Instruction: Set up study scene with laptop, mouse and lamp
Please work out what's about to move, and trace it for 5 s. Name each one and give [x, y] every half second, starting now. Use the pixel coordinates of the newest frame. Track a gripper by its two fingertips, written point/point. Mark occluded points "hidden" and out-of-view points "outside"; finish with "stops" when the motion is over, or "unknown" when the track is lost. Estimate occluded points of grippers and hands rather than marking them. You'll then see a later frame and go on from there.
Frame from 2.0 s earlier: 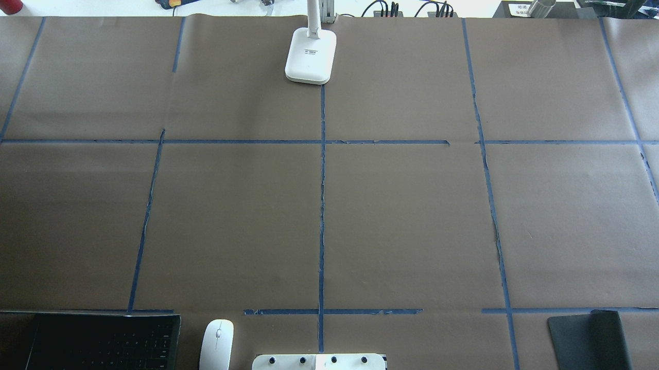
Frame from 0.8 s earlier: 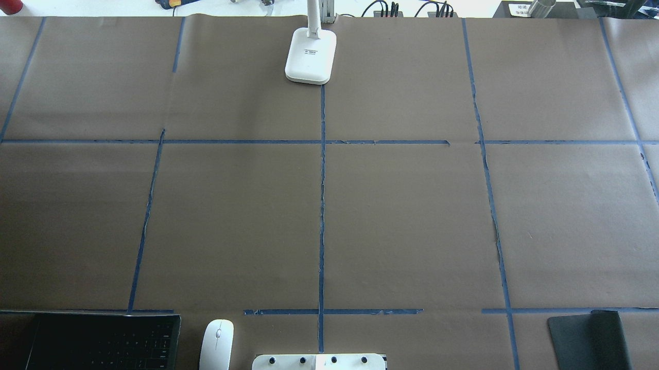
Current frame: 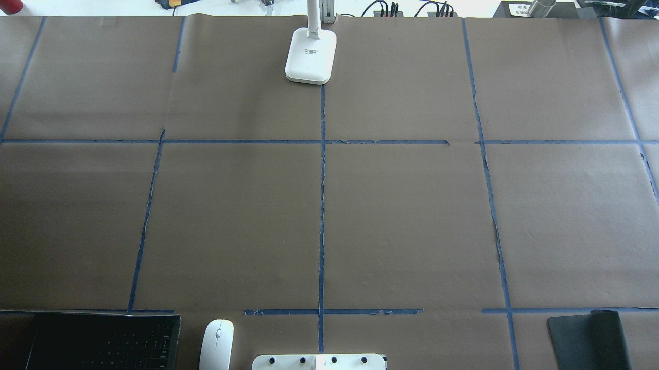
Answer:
grey laptop: [91, 343] [91, 343] [91, 343] [91, 343] [91, 343] [91, 343] [91, 340] [91, 327] [95, 306] [125, 265] [169, 210]
robot's left gripper: outside [12, 132]/[28, 166] [45, 189]/[47, 234] [61, 240]/[50, 291] [55, 266]/[36, 319] [57, 283]/[39, 331] [60, 294]/[51, 317] [44, 275]/[43, 278] [37, 243]/[37, 245] [77, 204]/[77, 206] [140, 146]/[139, 148]

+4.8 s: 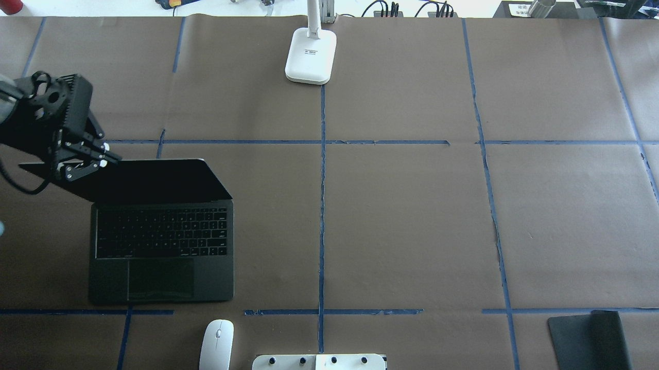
grey laptop: [151, 227] [205, 177] [239, 161] [273, 146] [286, 131] [298, 116] [301, 107] stops
robot's left gripper: [116, 165]/[116, 167] [185, 113]/[185, 115] [241, 88]/[241, 90] [291, 75]/[291, 77] [311, 58]/[312, 59] [302, 47]/[302, 49] [298, 46]/[298, 51] [293, 43]/[294, 56] [249, 62]/[250, 81] [191, 77]/[193, 97] [138, 75]/[143, 107]

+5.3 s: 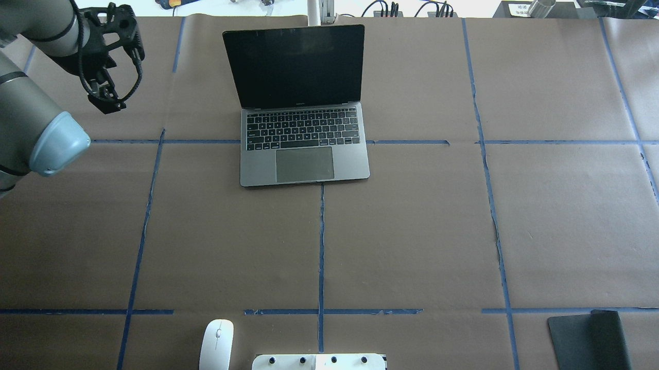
robot's left gripper: [99, 70]/[110, 108] [43, 89]/[70, 119] outside/[28, 139] outside/[14, 151] stops
robot's right gripper: outside outside outside outside [655, 260]/outside [622, 296]/[656, 296] [604, 313]/[640, 309] [614, 324]/[649, 319] [602, 329]/[632, 325] [607, 328]/[616, 327] [603, 314]/[603, 314]

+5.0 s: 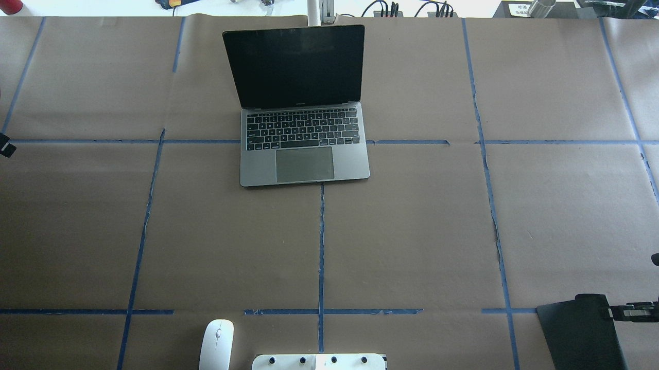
dark mouse pad: [581, 335] [535, 297] [489, 257] [446, 213] [413, 174] [401, 145] stops
robot's left gripper: outside/[10, 153] outside/[10, 153] outside/[11, 154] outside/[11, 154] outside/[11, 153] outside/[12, 154] outside/[13, 154] outside/[21, 150] [20, 142]/[61, 153] [66, 177]/[109, 185] [113, 227]/[157, 234]
robot's right gripper: [603, 314]/[603, 314] [560, 271]/[561, 271] [507, 231]/[508, 231] [467, 191]/[467, 191] [431, 150]/[432, 150] [419, 126]/[420, 126] [415, 122]/[421, 124] [418, 122]/[445, 126] [456, 121]/[493, 119] [533, 127]/[569, 117] [634, 139]/outside

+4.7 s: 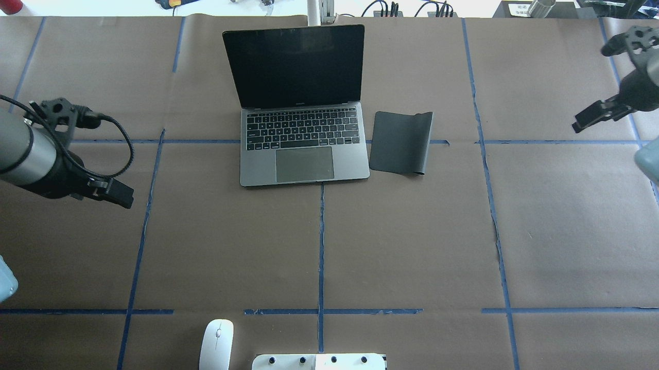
white computer mouse: [216, 346] [216, 346] [216, 346] [216, 346] [216, 346] [216, 346] [217, 346] [220, 346] [226, 329] [240, 300] [267, 264]
robot's left gripper: [83, 194]/[127, 201] [128, 247]/[173, 254] [162, 309]/[207, 314] [180, 343]/[225, 346] [193, 347]/[237, 350] [193, 348]/[236, 351] [201, 349]/[234, 351] [208, 348]/[236, 350] [210, 330]/[239, 331] [226, 296]/[255, 297] [254, 260]/[283, 259]
robot's right gripper: [567, 128]/[602, 116] outside outside stops

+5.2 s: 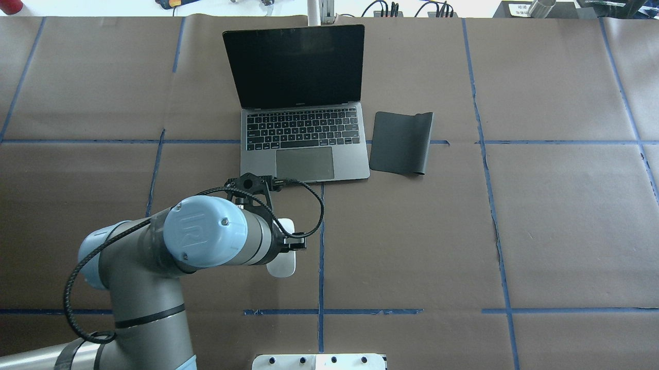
white computer mouse: [281, 248] [315, 212] [358, 172] [386, 159] [413, 146] hidden hidden hidden [409, 155] stops
robot's left gripper: [265, 249]/[293, 248] [299, 214]/[326, 211] [346, 172]/[372, 169] [390, 147]/[415, 143] [400, 147]/[424, 142] [402, 156]/[431, 150] [409, 146]/[447, 138] [391, 136]/[432, 133] [321, 137]/[360, 146] [233, 139]/[268, 157] [128, 132]/[159, 154]

